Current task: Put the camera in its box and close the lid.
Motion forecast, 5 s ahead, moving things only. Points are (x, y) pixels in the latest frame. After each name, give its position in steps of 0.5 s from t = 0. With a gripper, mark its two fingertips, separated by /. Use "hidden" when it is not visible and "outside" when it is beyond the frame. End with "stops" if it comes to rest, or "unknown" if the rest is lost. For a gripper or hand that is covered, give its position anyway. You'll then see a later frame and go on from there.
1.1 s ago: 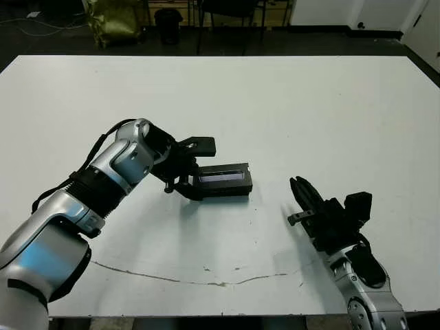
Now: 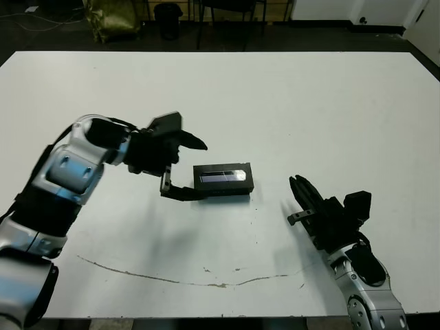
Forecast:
left gripper: (206, 197)/(207, 148) (184, 174)/(188, 143) (163, 152)/(169, 138) (143, 131)/(150, 131) (127, 118)/(134, 118) (110, 104)/(118, 105) (95, 95)/(103, 96) (88, 104)/(96, 105) (89, 107)/(97, 107) (92, 110)/(99, 111) (93, 114)/(101, 115)
right gripper: (290, 177)/(296, 175) (267, 166)/(273, 164) (243, 155)/(249, 152) (225, 147)/(231, 143) (227, 151)/(233, 148) (229, 155)/(235, 152) (229, 159)/(236, 156) (225, 161)/(231, 158) (221, 169)/(227, 165) (235, 162)/(241, 159) (258, 151)/(265, 147)

